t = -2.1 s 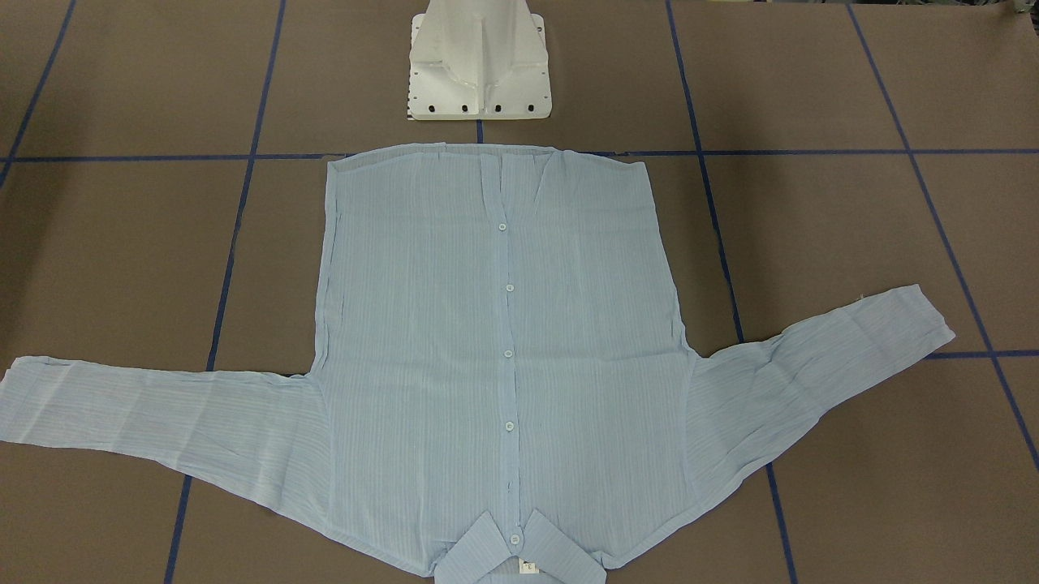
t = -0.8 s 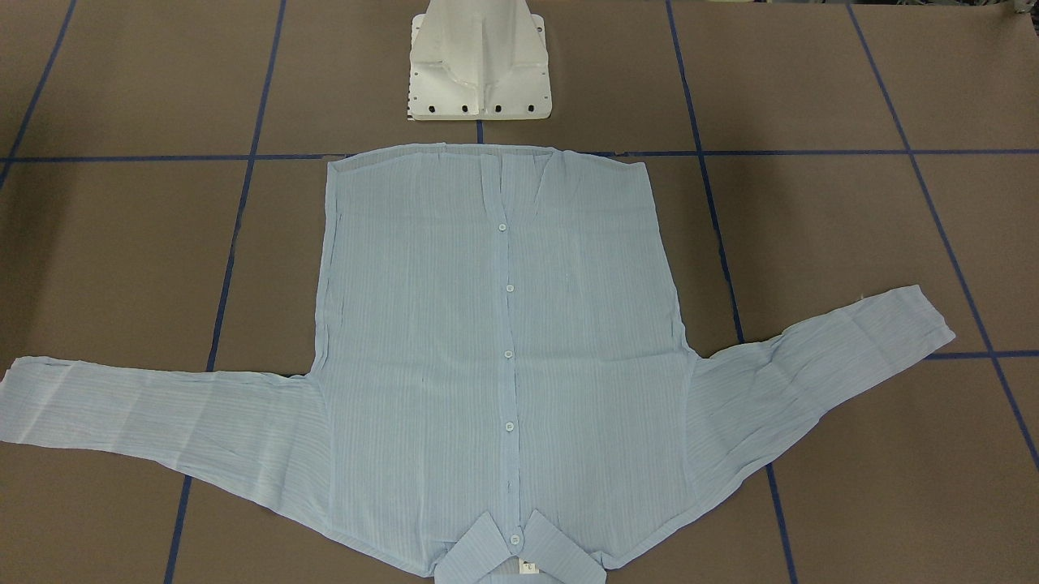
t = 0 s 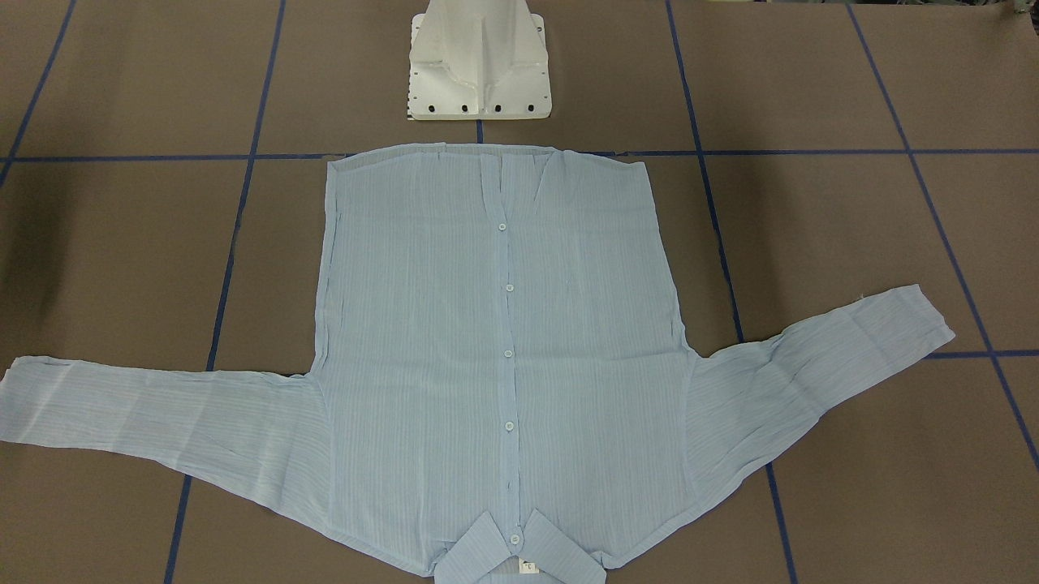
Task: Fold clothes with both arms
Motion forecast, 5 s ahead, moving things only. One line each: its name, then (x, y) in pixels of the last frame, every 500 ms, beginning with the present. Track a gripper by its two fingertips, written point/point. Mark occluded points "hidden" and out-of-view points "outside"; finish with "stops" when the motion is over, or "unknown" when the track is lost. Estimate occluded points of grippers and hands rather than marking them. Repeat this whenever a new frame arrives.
light blue button-up shirt: (495, 375) (495, 375) (495, 375) (495, 375) (495, 375) (494, 375) (494, 375) (502, 374) (512, 373) (522, 371) (531, 368)
robot's right gripper: outside outside (24, 368)/outside (28, 370)/outside (30, 371)/outside (26, 373)/(4, 378) (19, 378)/(17, 379) (49, 368)/(47, 369) (221, 356)/(219, 357) (424, 339)/(423, 340) (515, 340)/(513, 341)

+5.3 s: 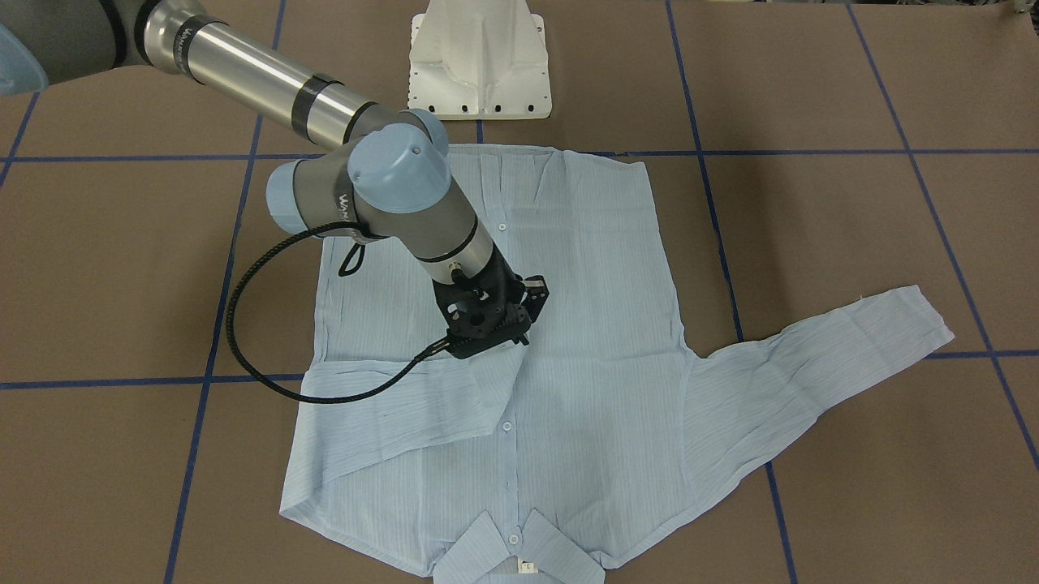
robot's left gripper: outside outside outside outside outside outside (1023, 265)/(980, 272) (965, 279)/(927, 292) (950, 290)/(914, 303) (937, 295)/(905, 306) (934, 296)/(906, 306)
robot's right gripper: (541, 346)/(540, 346) (564, 357)/(562, 358) (585, 353)/(583, 354) (608, 342)/(597, 346) (641, 320)/(590, 341) (606, 295)/(541, 307) (498, 281)/(427, 287) (416, 257)/(343, 267) stops

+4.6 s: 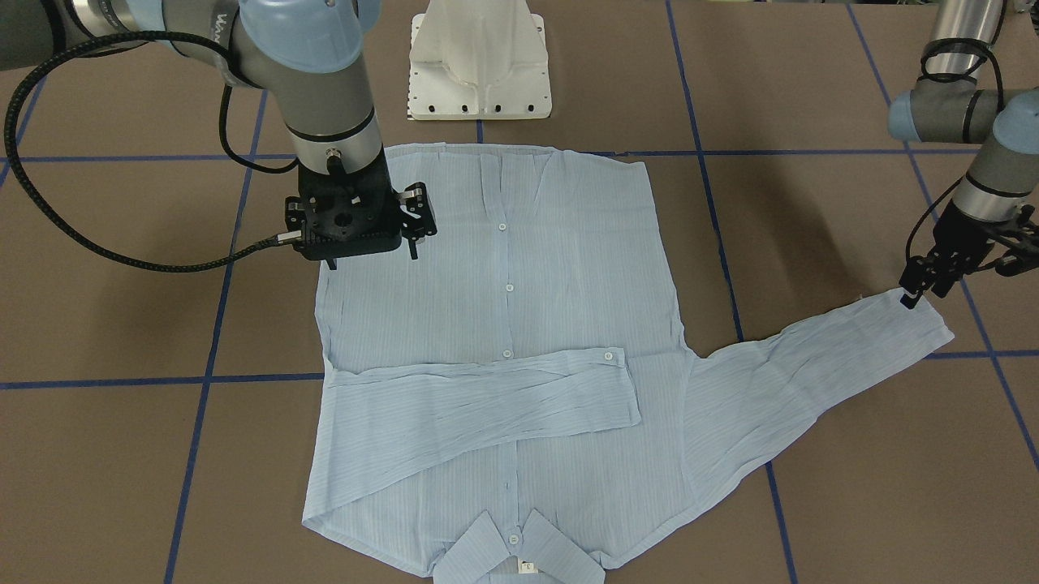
light blue button-up shirt: (539, 365) (539, 365) (539, 365) (539, 365) (539, 365) (539, 365) (539, 365) (535, 365) (530, 365) (524, 365) (516, 363)
robot's left gripper: (936, 295)/(905, 306) (933, 296)/(906, 306) (932, 297)/(908, 306) (934, 296)/(909, 305) (933, 296)/(910, 305) (929, 296)/(906, 304) (921, 298)/(907, 303) (904, 296)/(903, 296) (854, 307)/(854, 307) (774, 319)/(773, 319) (693, 324)/(693, 325)
robot's right gripper: (411, 255)/(338, 265) (413, 254)/(340, 264) (414, 254)/(341, 264) (418, 255)/(346, 266) (418, 255)/(346, 267) (418, 255)/(346, 266) (418, 255)/(346, 266) (414, 255)/(342, 266) (366, 251)/(293, 261) (301, 244)/(228, 256) (279, 234)/(206, 245)

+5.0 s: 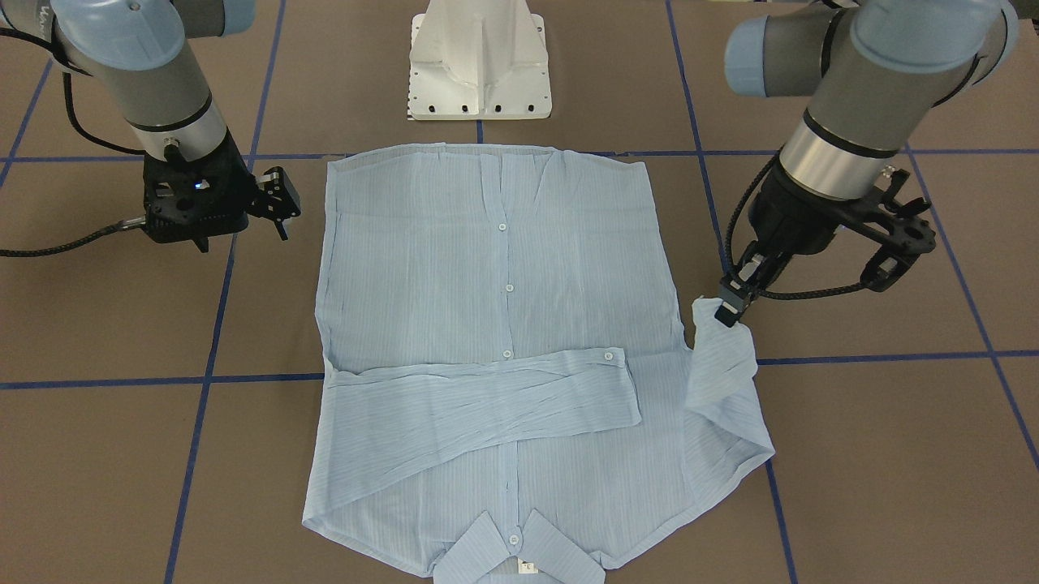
robot's left gripper: (693, 324)/(693, 325) (628, 328)/(628, 329) (599, 320)/(599, 321) (571, 318)/(570, 319) (486, 349)/(486, 350) (416, 341)/(409, 348) (433, 311)/(392, 332) (514, 283)/(468, 299) (615, 234)/(566, 241) (636, 220)/(586, 225) (634, 218)/(584, 223)
robot's right gripper: (279, 234)/(206, 245) (278, 235)/(206, 246) (280, 235)/(207, 247) (279, 235)/(207, 247) (280, 235)/(208, 246) (282, 235)/(209, 246) (283, 236)/(212, 249) (331, 219)/(267, 228) (387, 191)/(330, 196) (368, 189)/(315, 195) (356, 187)/(304, 193)

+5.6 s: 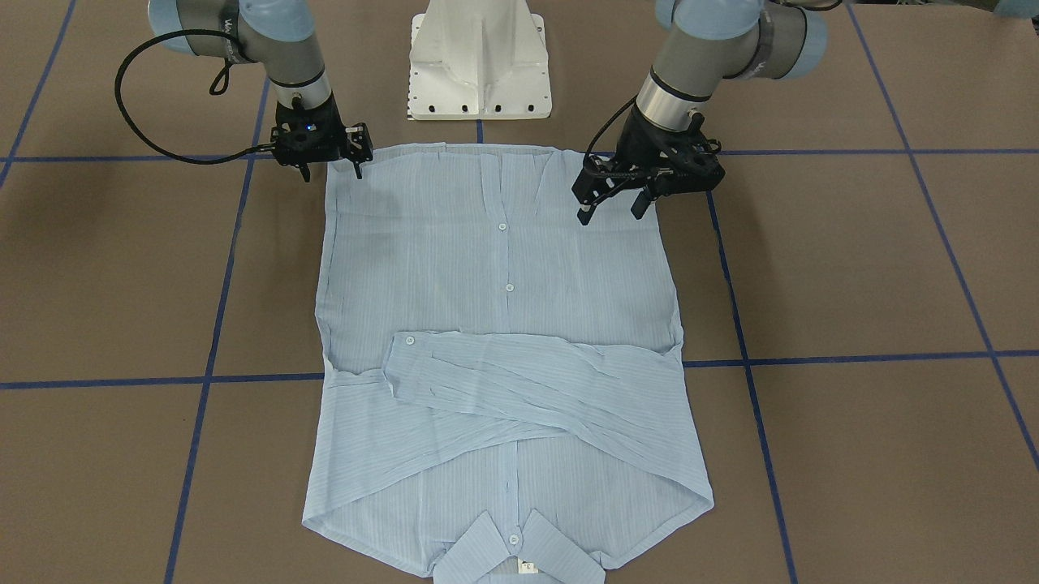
robot's left gripper: (632, 218)/(583, 223) (631, 218)/(582, 222) (629, 218)/(580, 222) (628, 217)/(578, 221) (627, 217)/(577, 221) (628, 219)/(578, 223) (633, 218)/(584, 224) (649, 187)/(604, 196) (642, 160)/(601, 171) (641, 159)/(607, 169) (648, 163)/(617, 172)
robot's right gripper: (358, 178)/(310, 180) (355, 177)/(317, 179) (346, 179)/(323, 180) (341, 179)/(318, 180) (339, 177)/(322, 178) (334, 169)/(334, 169) (342, 157)/(342, 157) (356, 155)/(356, 155) (365, 154)/(365, 154) stops

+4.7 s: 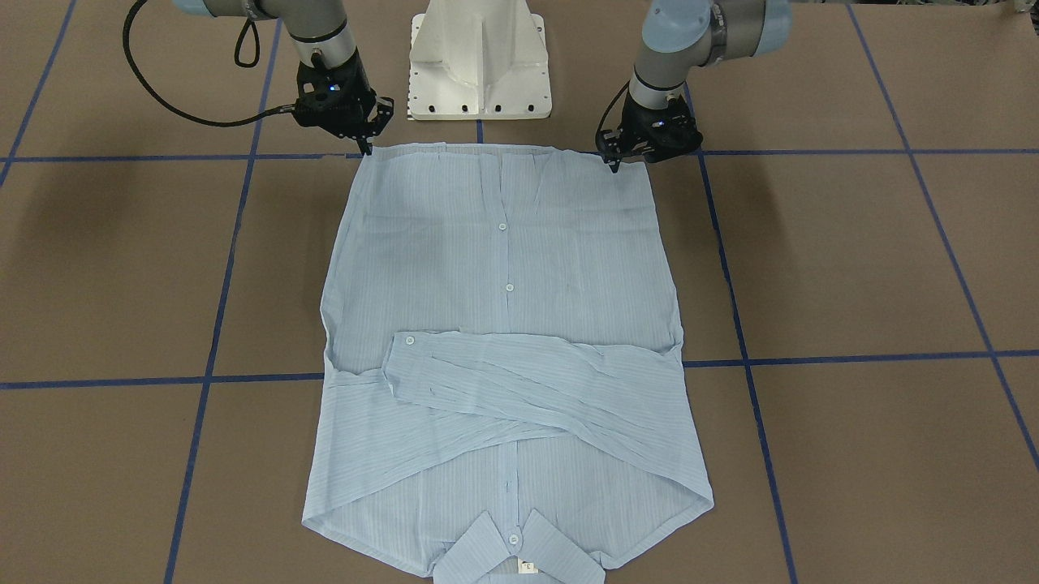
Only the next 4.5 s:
robot's left gripper: (645, 161)/(613, 171) (647, 165)/(619, 173) (649, 171)/(625, 179) (651, 175)/(629, 183) (649, 175)/(629, 182) (644, 176)/(630, 181) (636, 179)/(636, 179) (640, 182)/(639, 182) (651, 188)/(651, 188) (652, 187)/(651, 187)
robot's right gripper: (368, 154)/(368, 154) (367, 155)/(367, 155) (366, 156)/(366, 156) (365, 157)/(365, 157) (364, 157)/(364, 157) (363, 159)/(363, 159) (363, 159)/(363, 159) (360, 163)/(360, 163) (351, 166)/(351, 166) (346, 169)/(346, 169)

